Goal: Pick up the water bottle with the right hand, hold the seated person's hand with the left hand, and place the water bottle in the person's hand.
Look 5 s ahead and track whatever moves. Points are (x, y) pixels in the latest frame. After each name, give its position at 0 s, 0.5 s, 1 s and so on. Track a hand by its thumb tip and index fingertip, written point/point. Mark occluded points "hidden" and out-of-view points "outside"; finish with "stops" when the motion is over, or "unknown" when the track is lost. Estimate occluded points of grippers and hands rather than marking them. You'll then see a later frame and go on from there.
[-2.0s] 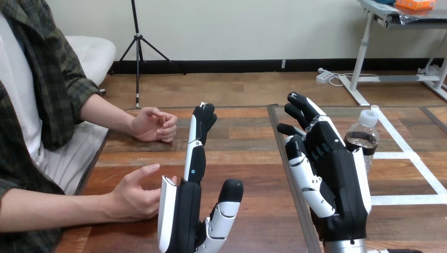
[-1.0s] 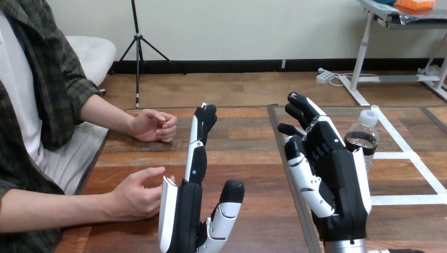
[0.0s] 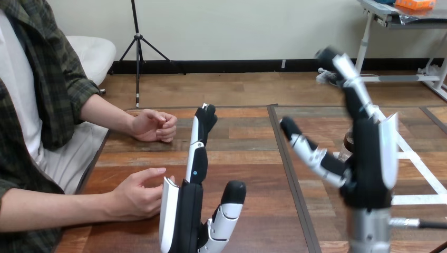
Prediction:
right robot hand: (285, 120)/(321, 54) (304, 101)/(359, 29) (321, 100)/(384, 32) (335, 101)/(412, 40) (345, 100)/(421, 44) (352, 99)/(425, 52) (355, 104)/(421, 68) (354, 105)/(413, 73) (352, 107)/(405, 77) (347, 105)/(404, 75) (343, 107)/(404, 75)

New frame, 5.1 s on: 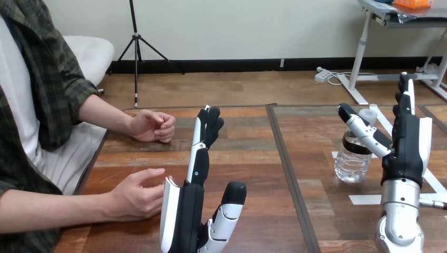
right robot hand: (342, 107)/(404, 75) (333, 107)/(395, 72) (329, 110)/(388, 71) (326, 113)/(383, 71) (326, 113)/(381, 72) (327, 113)/(379, 72) (327, 113)/(380, 73) (328, 113)/(381, 72) (330, 111)/(382, 72) (335, 106)/(385, 66) (341, 99)/(390, 58)

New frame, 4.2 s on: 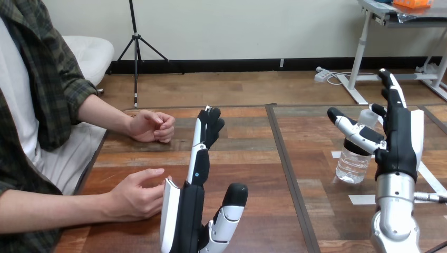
right robot hand: (331, 110)/(383, 71) (337, 103)/(387, 63) (343, 96)/(392, 54) (349, 89)/(396, 45) (347, 95)/(399, 54) (345, 102)/(402, 62) (343, 108)/(404, 70) (340, 116)/(400, 80) (337, 125)/(395, 91) (338, 135)/(392, 103) (336, 135)/(389, 104)

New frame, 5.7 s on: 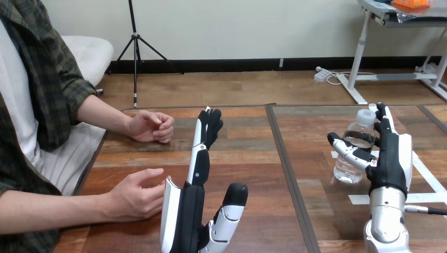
clear water bottle with white cap: (355, 148) (355, 148) (353, 148) (350, 146) (350, 146) (349, 145) (349, 146) (346, 147) (342, 149) stops
right robot hand: (331, 136)/(381, 106) (329, 140)/(377, 113) (326, 146)/(374, 121) (325, 147)/(371, 123) (326, 147)/(370, 124) (326, 149)/(369, 128) (328, 149)/(368, 132) (331, 146)/(363, 133) (332, 144)/(360, 133) stops

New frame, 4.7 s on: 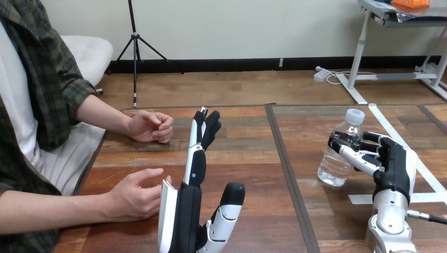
clear water bottle with white cap: (342, 150) (342, 150) (343, 149) (342, 146) (341, 140) (339, 134) (339, 128) (337, 120) (334, 115) (336, 115) (331, 119)
left robot hand: (236, 185)/(203, 109) (237, 185)/(204, 109) (236, 185)/(204, 109) (235, 185)/(203, 109) (235, 185)/(202, 109) (236, 185)/(204, 110) (234, 185)/(203, 110) (233, 185)/(201, 110) (236, 188)/(203, 116) (240, 203)/(207, 130) (224, 211)/(196, 134)
right robot hand: (332, 142)/(360, 134) (333, 142)/(361, 134) (333, 142)/(362, 134) (332, 139)/(361, 131) (331, 134)/(359, 124) (329, 127)/(358, 117) (329, 121)/(358, 109) (327, 114)/(356, 101) (323, 109)/(353, 95) (324, 108)/(355, 95) (320, 114)/(350, 99)

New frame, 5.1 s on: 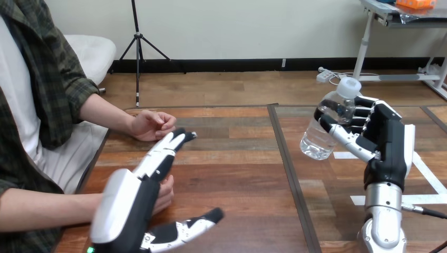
clear water bottle with white cap: (330, 120) (323, 124) (322, 124) (320, 125) (318, 126) stops
left robot hand: (220, 212)/(194, 134) (193, 219)/(185, 142) (164, 226)/(159, 153) (135, 233)/(133, 164) (112, 238)/(110, 173) (100, 238)/(101, 174) (98, 235)/(101, 172) (99, 231)/(102, 169) (101, 228)/(105, 170) (104, 226)/(110, 173) (107, 225)/(114, 176)
right robot hand: (318, 115)/(349, 100) (312, 119)/(343, 102) (310, 119)/(341, 103) (308, 120)/(339, 103) (306, 122)/(337, 104) stops
human hand (nearer, person's right) on the left: (165, 170)/(172, 177) (166, 170)/(172, 177) (166, 170)/(173, 177) (167, 170)/(174, 176) (168, 170)/(175, 176) (169, 170)/(175, 176) (169, 170)/(176, 176) (170, 170)/(176, 176) (172, 170)/(177, 175) (174, 169)/(178, 174) (176, 169)/(179, 173)

